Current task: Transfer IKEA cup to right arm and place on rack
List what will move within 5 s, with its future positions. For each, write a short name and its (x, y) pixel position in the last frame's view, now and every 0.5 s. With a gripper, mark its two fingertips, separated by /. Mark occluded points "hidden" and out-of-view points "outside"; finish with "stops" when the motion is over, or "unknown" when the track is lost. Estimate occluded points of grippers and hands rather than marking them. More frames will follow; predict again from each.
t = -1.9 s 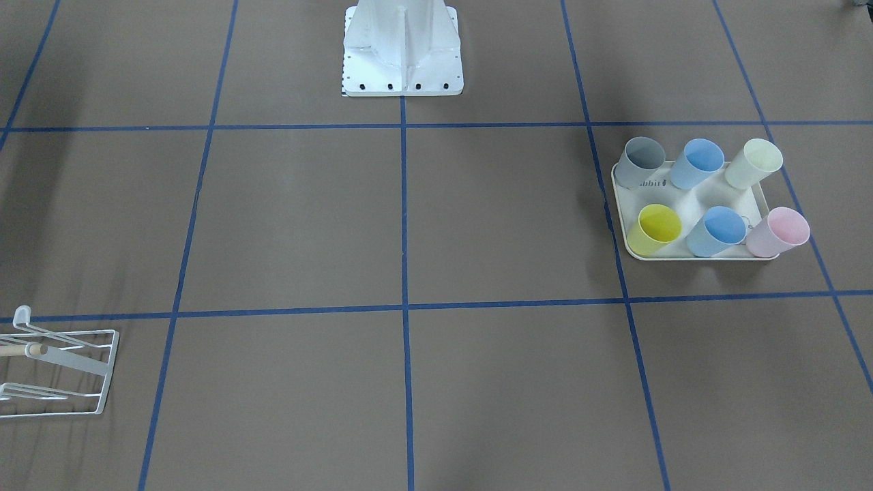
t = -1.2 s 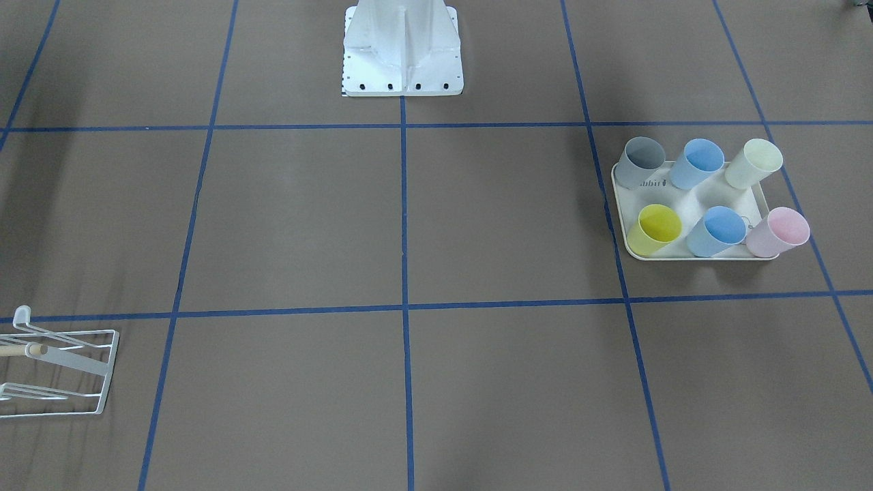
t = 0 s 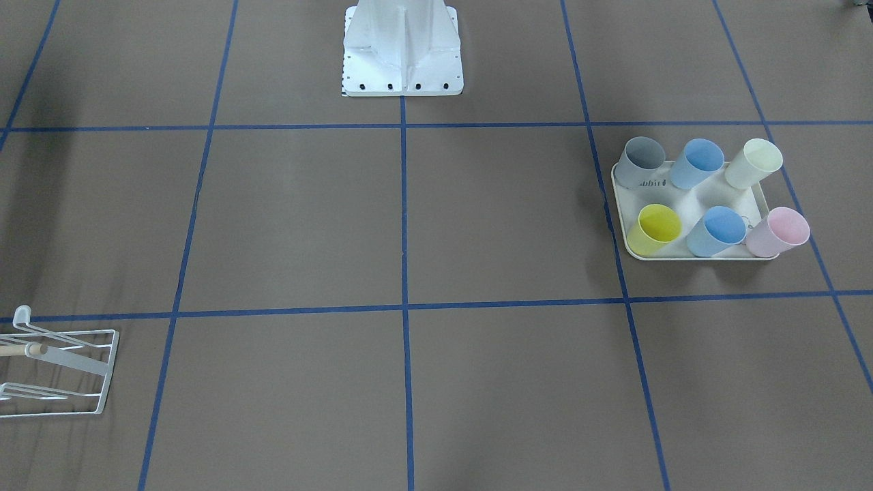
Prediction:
pink cup: (777, 232) (777, 232) (777, 232) (777, 232) (777, 232) (774, 230) (770, 228) (767, 226) (794, 221) (810, 207) (750, 164)
robot's left gripper: outside outside outside/(827, 218) (853, 241)/(802, 223) (829, 244)/(787, 229) (811, 243)/(790, 234) (804, 241)/(793, 236) (793, 235)/(792, 234) (830, 231)/(829, 230) (851, 216)/(850, 215) (808, 165)/(807, 164)
robot's right gripper: outside outside (4, 193)/outside (14, 194)/outside (15, 194)/outside (14, 193)/outside (15, 191)/outside (17, 192)/outside (30, 192)/outside (97, 200)/(40, 234) (183, 199)/(136, 237)

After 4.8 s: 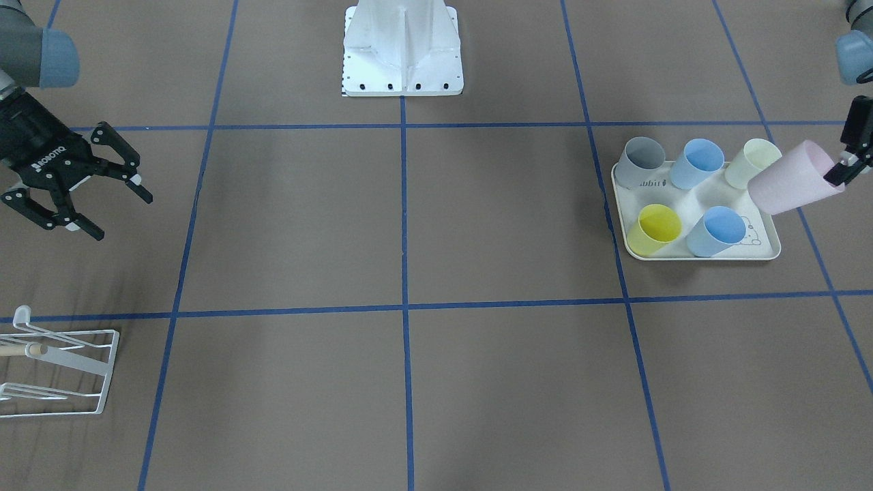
pink cup: (795, 179) (667, 137) (538, 96) (494, 101) (454, 109) (415, 116) (411, 111) (407, 105) (405, 104) (406, 108) (407, 111)
robot's left gripper: (833, 185)/(833, 184) (732, 133)/(732, 132) (578, 110)/(578, 110) (485, 97)/(485, 97) (448, 119)/(448, 119) (448, 128)/(448, 127) (446, 122)/(446, 121) (438, 116)/(438, 116) (438, 115)/(437, 114) (438, 119)/(438, 119) (439, 123)/(438, 123)
robot's right gripper: (150, 199)/(100, 236) (242, 194)/(191, 238) (350, 162)/(310, 207) (395, 125)/(367, 168) (405, 108)/(381, 150) (407, 101)/(383, 144) stops

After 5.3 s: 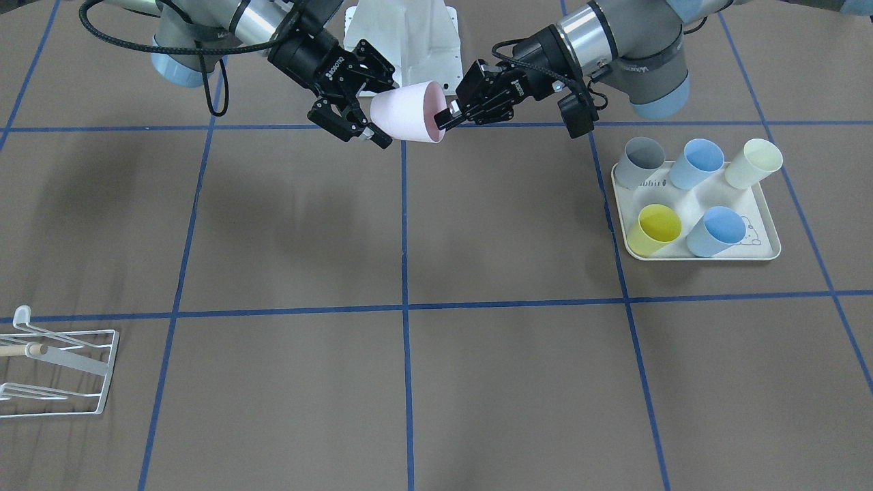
pink cup: (408, 112) (407, 112) (387, 131) (350, 167) (296, 210) (171, 287) (65, 352) hidden hidden hidden (0, 401)
robot's left gripper: (439, 124)/(439, 123) (439, 123)/(438, 122) (440, 121)/(436, 116) (496, 141)/(473, 113) (545, 177)/(509, 152) (560, 171)/(522, 144) (561, 166)/(522, 138) stops
robot's right gripper: (408, 108)/(388, 142) (407, 113)/(390, 142) (405, 115)/(387, 145) (384, 139)/(363, 169) (303, 191)/(273, 222) (182, 260)/(143, 292) (15, 343)/outside outside outside outside outside

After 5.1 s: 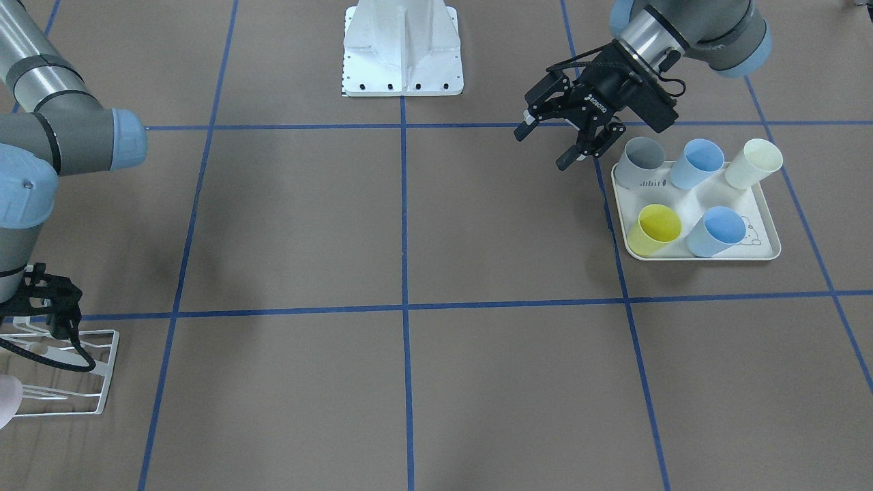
pink cup: (0, 401) (6, 397) (16, 396) (28, 396) stops
robot's left gripper: (558, 165)/(519, 137) (558, 165)/(519, 137) (557, 165)/(519, 137) (557, 165)/(519, 137) (564, 161)/(525, 133) (629, 167)/(586, 139) (705, 191)/(654, 167) (752, 228)/(700, 206) (794, 250)/(742, 230) (796, 247)/(747, 230) (781, 241)/(735, 224)
robot's right gripper: outside outside outside outside outside (77, 317)/(28, 361) (239, 247)/(174, 274) (329, 206)/(271, 232) (341, 199)/(285, 225) stops

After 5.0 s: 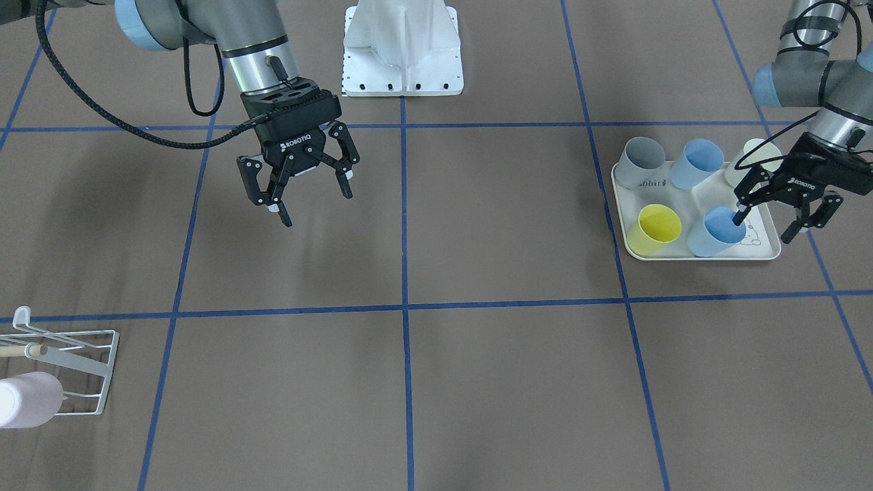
light blue cup: (716, 232) (714, 229) (712, 227) (710, 212) (708, 178) (705, 143) (631, 111) (535, 105) (489, 116) (443, 127) (421, 127)
robot's left gripper: (783, 241)/(737, 224) (765, 242)/(726, 227) (746, 241)/(736, 237) (744, 228)/(742, 227) (802, 212)/(800, 211) (785, 169)/(784, 169) (665, 119)/(664, 118) (504, 111)/(503, 110) (465, 130)/(464, 129) (460, 141)/(459, 140) (448, 133)/(447, 133)
robot's right gripper: (345, 197)/(291, 223) (343, 198)/(289, 223) (342, 198)/(289, 224) (343, 198)/(289, 224) (346, 200)/(292, 224) (369, 198)/(318, 225) (394, 178)/(353, 211) (408, 154)/(371, 190) (414, 139)/(379, 175) (415, 130)/(383, 165) (416, 129)/(385, 163)

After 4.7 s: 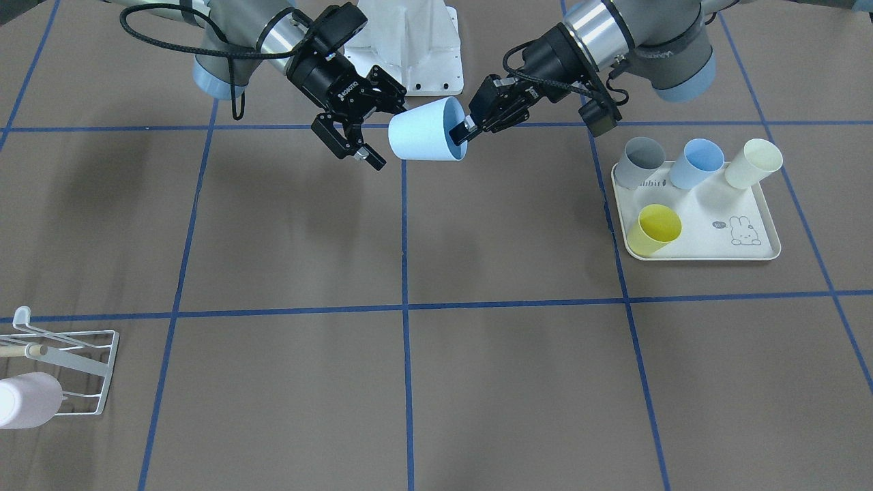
light blue cup: (427, 131) (418, 125) (411, 121) (411, 127) (412, 133) (413, 134) (411, 138) (395, 154) (366, 173) (236, 209) (106, 246)
robot's left gripper: (456, 139)/(456, 139) (444, 130)/(443, 130) (437, 129)/(436, 129) (438, 137)/(438, 137) (438, 141)/(437, 140) (438, 142)/(437, 142) (438, 142)/(434, 139) (463, 144)/(441, 128) (505, 139)/(478, 115) (528, 147)/(499, 122) (530, 148)/(501, 124)
robot's right gripper: (415, 130)/(384, 164) (416, 129)/(385, 163) (416, 129)/(385, 163) (415, 130)/(385, 164) (415, 132)/(386, 164) (416, 136)/(392, 163) (416, 138)/(394, 162) (410, 145)/(388, 168) (378, 180)/(352, 202) (305, 219)/(270, 237) (145, 248)/(104, 265)

